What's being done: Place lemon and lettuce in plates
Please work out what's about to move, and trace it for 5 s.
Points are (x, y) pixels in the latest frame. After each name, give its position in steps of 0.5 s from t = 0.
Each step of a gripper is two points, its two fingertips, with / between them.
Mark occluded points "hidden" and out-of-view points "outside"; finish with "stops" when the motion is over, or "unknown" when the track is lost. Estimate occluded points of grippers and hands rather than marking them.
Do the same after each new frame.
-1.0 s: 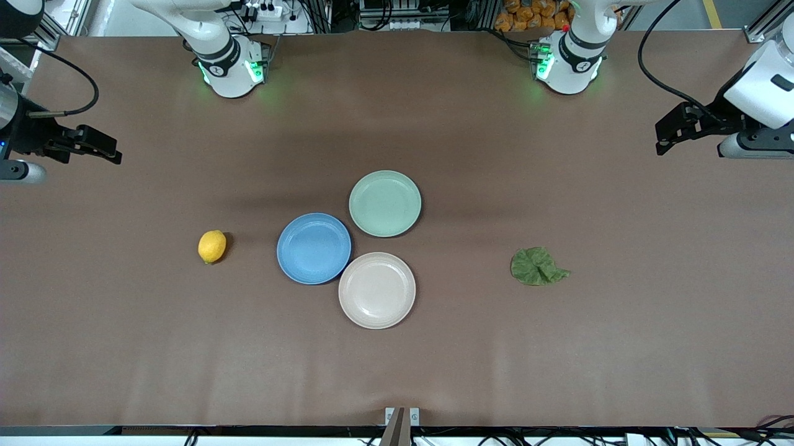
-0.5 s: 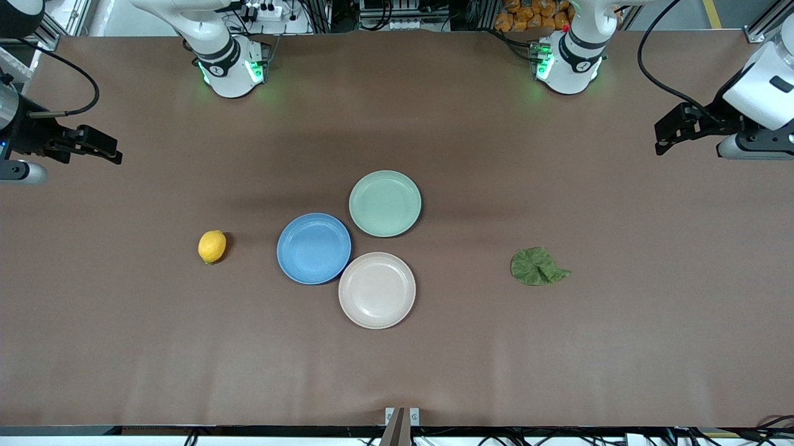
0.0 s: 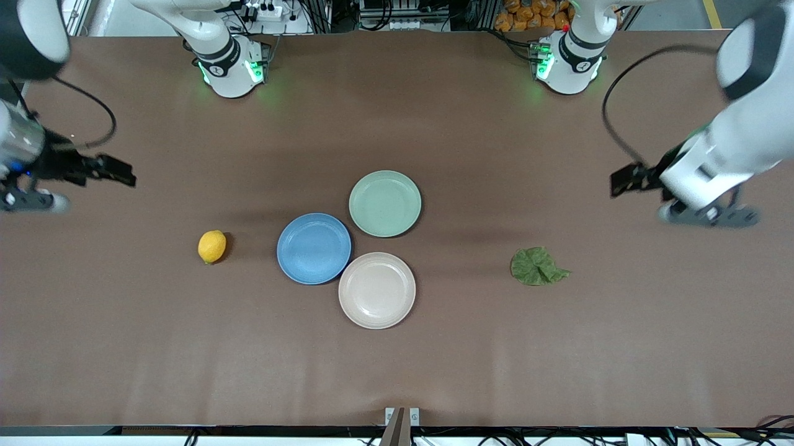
yellow lemon: (212, 247) (212, 247) (212, 247) (212, 247) (213, 247) (224, 247) (252, 249) (279, 251) (299, 253) stops
green lettuce leaf: (537, 266) (537, 266) (537, 266) (537, 266) (530, 269) (503, 272) (461, 275) (420, 278) (389, 281) stops
robot's left gripper: (613, 195)/(659, 198) (549, 248)/(586, 251) (532, 268)/(564, 270) (525, 271)/(551, 273) (532, 273)/(537, 274) (497, 269)/(499, 270) (428, 264)/(431, 264) (391, 278)/(393, 279) (377, 277)/(389, 279) (384, 266)/(423, 270) (486, 207)/(535, 206)
robot's right gripper: (89, 183)/(134, 183) (138, 229)/(173, 232) (172, 247)/(203, 250) (190, 244)/(219, 248) (199, 242)/(225, 246) (206, 244)/(225, 247) (247, 244)/(267, 249) (286, 249)/(306, 254) (286, 247)/(313, 254) (257, 246)/(289, 254) (131, 228)/(165, 233)

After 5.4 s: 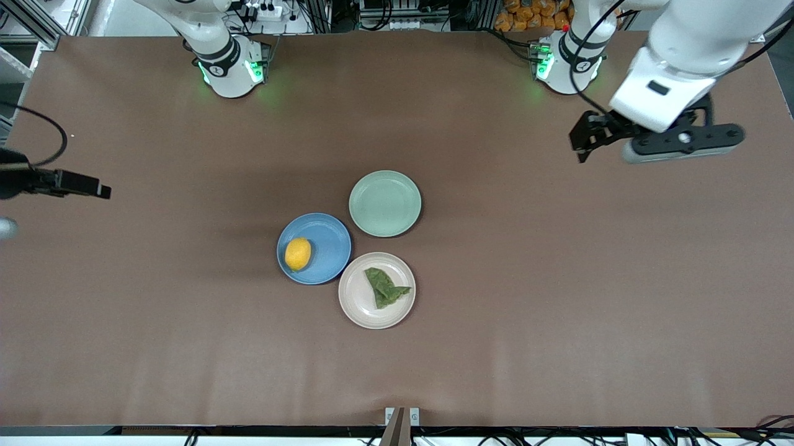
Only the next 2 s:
robot's left gripper: (580, 159)/(635, 154) (628, 160)/(681, 154) (639, 163)/(691, 156) (641, 163)/(694, 157) (655, 170)/(707, 163)
robot's right gripper: (69, 193)/(110, 194) (59, 163)/(105, 164) (76, 170)/(124, 169) stops

